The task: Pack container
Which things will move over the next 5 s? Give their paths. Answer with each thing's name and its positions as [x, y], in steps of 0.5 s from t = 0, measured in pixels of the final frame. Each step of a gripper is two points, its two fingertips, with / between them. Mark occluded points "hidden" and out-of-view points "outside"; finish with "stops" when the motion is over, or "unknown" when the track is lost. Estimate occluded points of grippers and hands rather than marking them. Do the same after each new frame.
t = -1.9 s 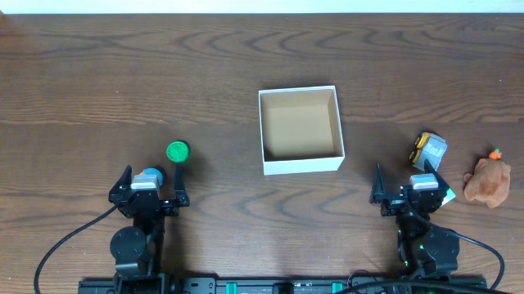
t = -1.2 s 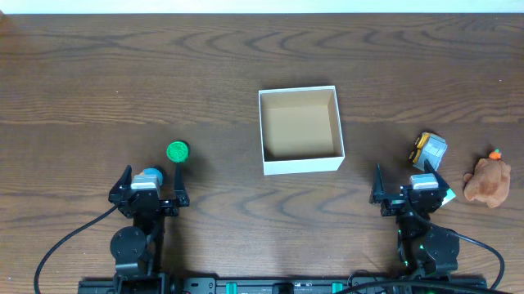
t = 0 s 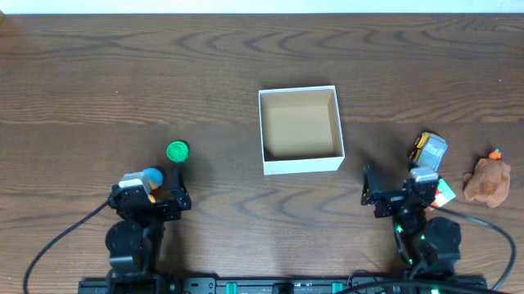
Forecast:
white cardboard box: [301, 130] [301, 130] [301, 130] [293, 131] [290, 131] [284, 131] [280, 132] stops
robot's right gripper: [366, 168]/[407, 162] [367, 148]/[410, 143] [372, 119]/[380, 118] [333, 121]/[339, 120] [344, 131]/[353, 130] [328, 148]/[336, 147] [321, 148]/[330, 146] [397, 108]/[438, 121] [443, 128]/[477, 156] [420, 139]/[453, 163] [411, 137]/[445, 157]

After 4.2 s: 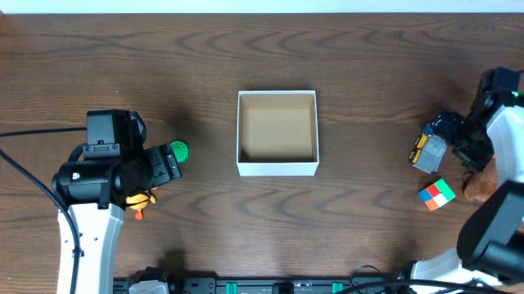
yellow and grey toy truck: [428, 152] [428, 152] [428, 152] [426, 152] [424, 153] [423, 153] [403, 120] [362, 116] [316, 120] [295, 126] [292, 130]
robot's right gripper: [429, 137]/[462, 163] [412, 139]/[446, 160] [408, 142]/[443, 160] [412, 145]/[438, 158] [417, 148]/[434, 156] [417, 148]/[433, 156] [403, 130]/[421, 136] [294, 108]/[314, 108] [292, 115]/[310, 118] [289, 114]/[313, 117] [300, 102]/[327, 104]

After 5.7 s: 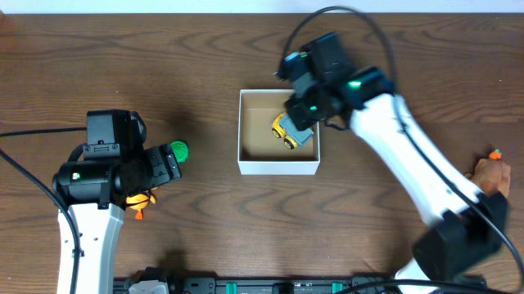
white cardboard box: [279, 131] [279, 131] [279, 131] [282, 130] [285, 129] stops
yellow and grey toy truck: [292, 130] [294, 129] [295, 129] hidden hidden hidden [309, 118] [309, 118] [307, 118] stops
robot's right gripper: [292, 109]/[292, 109] [279, 129]/[279, 129] [278, 130]/[278, 130] [281, 120]/[281, 120] [287, 111]/[290, 111] [296, 114]/[300, 114] [294, 115]/[299, 114] [357, 91]/[360, 92] [334, 100]/[338, 101] [326, 99]/[331, 100] [412, 107]/[453, 131]

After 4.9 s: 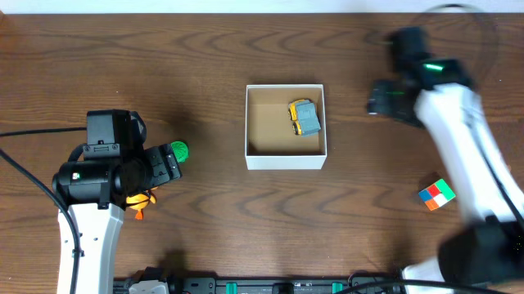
multicoloured puzzle cube: [437, 194] [437, 194] [437, 194] [437, 194] [436, 194] [435, 195] [388, 123] [308, 134] hidden hidden [309, 145]
robot's right gripper: [375, 106]/[406, 115] [459, 136]/[490, 173] [436, 171]/[460, 206] [428, 177]/[449, 208] [431, 183]/[444, 203] [431, 186]/[442, 202] [387, 117]/[406, 125] [293, 132]/[312, 125] [293, 144]/[311, 138] [293, 143]/[314, 137] [297, 137]/[320, 131]

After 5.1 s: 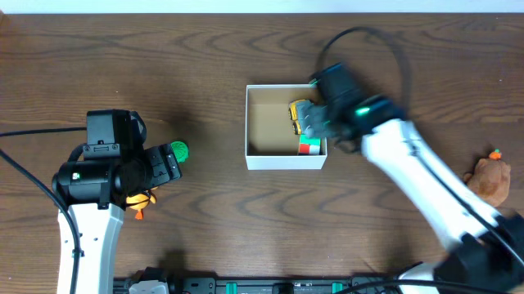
brown plush animal with orange top: [488, 180] hidden [487, 180] [470, 175] [395, 148] [321, 121] [276, 105] [277, 107] [277, 109] [274, 116] [272, 124]
robot's right gripper: [310, 122]/[341, 118] [486, 126]/[521, 161] [487, 161]/[517, 193] [482, 175]/[493, 186] [438, 117]/[450, 123] [302, 100]/[314, 99] [273, 113]/[283, 111] [275, 120]/[284, 121] [278, 120]/[287, 122] [277, 121]/[286, 123] [267, 123]/[275, 125]

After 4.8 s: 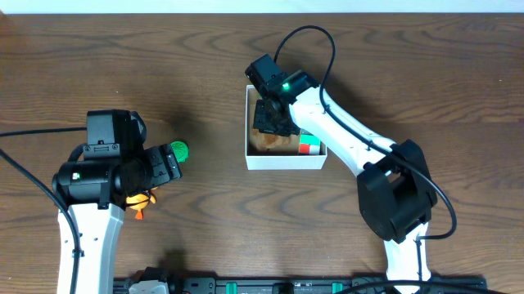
yellow toy duck with blue cap: [142, 193] [142, 193] [142, 193] [142, 193] [142, 193] [142, 193] [142, 193] [142, 193] [140, 193] [152, 178] [172, 155]
robot's left gripper: [139, 175]/[175, 163] [139, 175]/[175, 163] [139, 175]/[175, 163] [139, 175]/[175, 163] [138, 175]/[176, 163] [124, 183]/[165, 165] [110, 182]/[146, 162] [130, 180]/[165, 169] [142, 184]/[157, 180] [153, 173]/[154, 173] [221, 122]/[222, 122]
robot's right gripper: [268, 127]/[276, 129] [269, 120]/[280, 123] [265, 119]/[284, 123] [263, 120]/[290, 125] [261, 107]/[297, 111] [389, 68]/[436, 85] [418, 94]/[460, 114] [405, 112]/[444, 131] stops

